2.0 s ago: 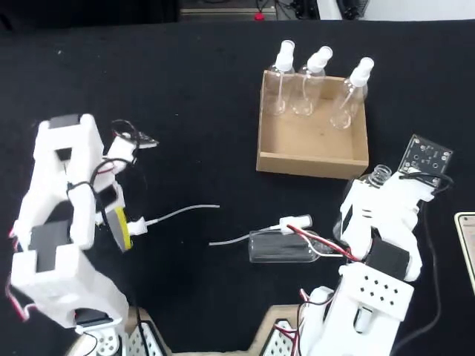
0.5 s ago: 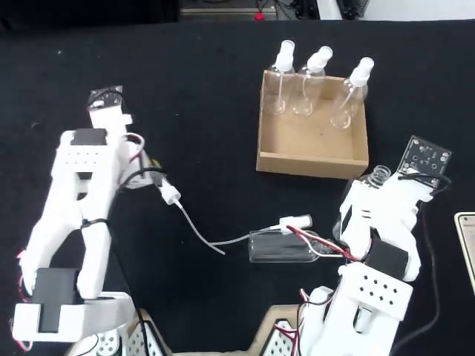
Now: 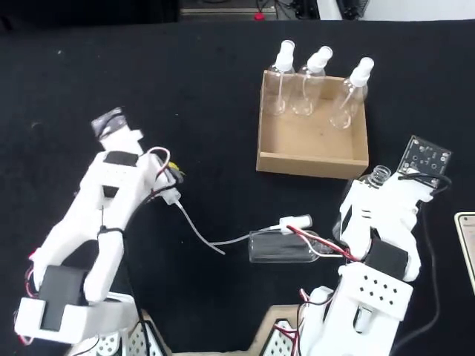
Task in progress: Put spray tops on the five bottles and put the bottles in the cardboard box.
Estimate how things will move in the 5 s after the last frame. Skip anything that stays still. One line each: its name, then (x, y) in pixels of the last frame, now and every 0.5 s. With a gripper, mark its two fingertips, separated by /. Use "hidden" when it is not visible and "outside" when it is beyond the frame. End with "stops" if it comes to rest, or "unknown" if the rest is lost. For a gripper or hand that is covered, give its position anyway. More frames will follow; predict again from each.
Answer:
white spray top with tube: (181, 208) (177, 214) (125, 204) (106, 182) (106, 144) (159, 91) (203, 70) (221, 85) (207, 108) (216, 148) (231, 139)
clear plastic bottle: (365, 196) (365, 196) (365, 196) (332, 191) (251, 174) (221, 166) (221, 169) (221, 169) (221, 169) (221, 169) (235, 161)
left gripper: (158, 191)/(181, 175) (157, 194)/(175, 184) (119, 178)/(136, 174) (104, 154)/(124, 151) (99, 104)/(122, 102) (147, 52)/(178, 57) (189, 27)/(226, 36) (212, 47)/(244, 55) (193, 79)/(224, 85) (180, 94)/(217, 100) (113, 100)/(149, 97)
right gripper: (352, 182)/(384, 190) (352, 182)/(384, 190) (352, 182)/(384, 190) (315, 179)/(349, 179) (229, 165)/(264, 152) (194, 157)/(229, 138) (194, 161)/(229, 142) (194, 161)/(229, 142) (194, 161)/(229, 142) (194, 161)/(229, 143) (208, 151)/(245, 135)

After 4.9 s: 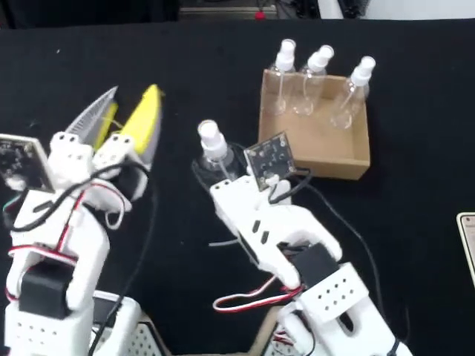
white spray top with tube: (216, 148) (293, 102) (294, 88) (287, 89) (285, 96) (284, 102) (283, 105) (282, 104) (281, 103) (280, 100) (283, 100)
clear plastic bottle: (221, 169) (290, 128) (291, 110) (285, 109) (283, 116) (282, 121) stops
left gripper: (117, 87)/(155, 85) (96, 151)/(123, 142) (104, 168)/(130, 159) (105, 170)/(131, 162) stops
right gripper: (194, 162)/(229, 143) (267, 109)/(309, 105) (270, 90)/(309, 85) (266, 90)/(301, 86) (265, 96)/(299, 93) (264, 102)/(298, 99) (264, 99)/(297, 96) (263, 99)/(296, 97) (262, 102)/(296, 100) (262, 100)/(295, 97) (266, 99)/(298, 98)

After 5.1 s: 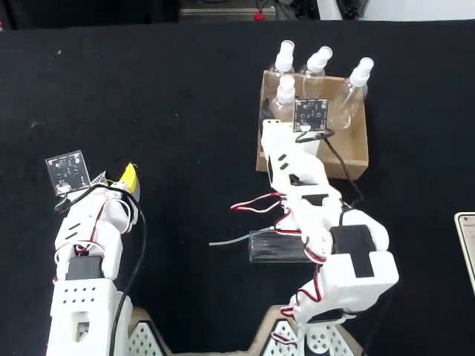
clear plastic bottle: (288, 247) (288, 247) (288, 247) (288, 247) (288, 247) (288, 247) (288, 247) (288, 247) (288, 247) (289, 243) (292, 226)
left gripper: (105, 171)/(131, 163) (105, 171)/(131, 163) (105, 171)/(131, 163) (105, 171)/(131, 163) (105, 171)/(130, 163) (105, 171)/(130, 163) (106, 176)/(131, 168) (104, 176)/(129, 168) (94, 178)/(118, 168) (84, 180)/(107, 167) (83, 178)/(106, 164)
right gripper: (266, 99)/(299, 99) (260, 102)/(297, 99) (261, 102)/(307, 102) (264, 109)/(310, 106) (265, 110)/(311, 107) (270, 116)/(318, 113) (275, 143)/(327, 139) (276, 198)/(318, 183) (270, 252)/(291, 219) (281, 262)/(285, 226) (283, 242)/(297, 214)

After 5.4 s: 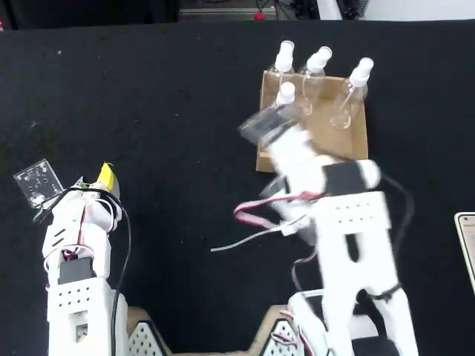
clear plastic bottle: (295, 211) (401, 224) (398, 237) (397, 243) (396, 249) (399, 248) (396, 237) (375, 228) (373, 229) stops
right gripper: (285, 226)/(307, 204) (388, 222)/(414, 236) (384, 231)/(412, 245) (386, 243)/(408, 240) (388, 256)/(404, 236) (387, 266)/(405, 237) (383, 251)/(402, 226) (369, 247)/(379, 214) (366, 248)/(376, 213) (369, 249)/(383, 214) (381, 248)/(401, 217)

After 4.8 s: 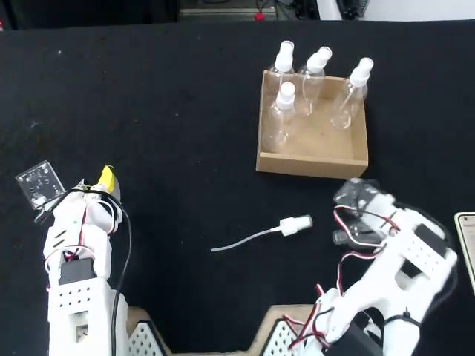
clear plastic bottle: (373, 231) (375, 234) (372, 236) (370, 237) (380, 245) (393, 254) (381, 255) (369, 257) (360, 258) (364, 260) (382, 260)
right gripper: (376, 250)/(394, 217) (389, 246)/(412, 217) (378, 250)/(393, 219) (367, 254)/(373, 221) (368, 257)/(393, 233) (377, 252)/(409, 248) (366, 253)/(397, 246) (354, 254)/(385, 244) (345, 256)/(375, 242) (348, 258)/(377, 245) (365, 259)/(396, 247)

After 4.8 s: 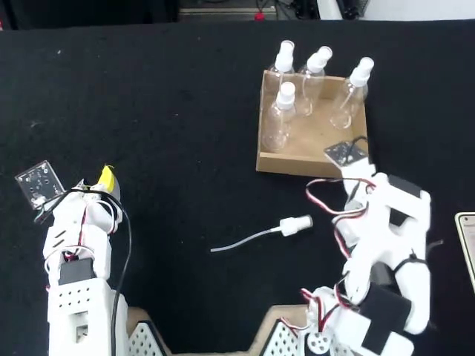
clear plastic bottle: (370, 260) (401, 260) (409, 258) (410, 258) (410, 258) hidden hidden hidden hidden hidden hidden
right gripper: (353, 260)/(382, 246) (384, 257)/(416, 248) (392, 251)/(425, 248) (393, 245)/(426, 249) (392, 242)/(425, 250) (390, 244)/(423, 252) (389, 244)/(423, 254) (393, 241)/(425, 250) (393, 234)/(426, 243) (396, 223)/(428, 233) (397, 221)/(429, 231)

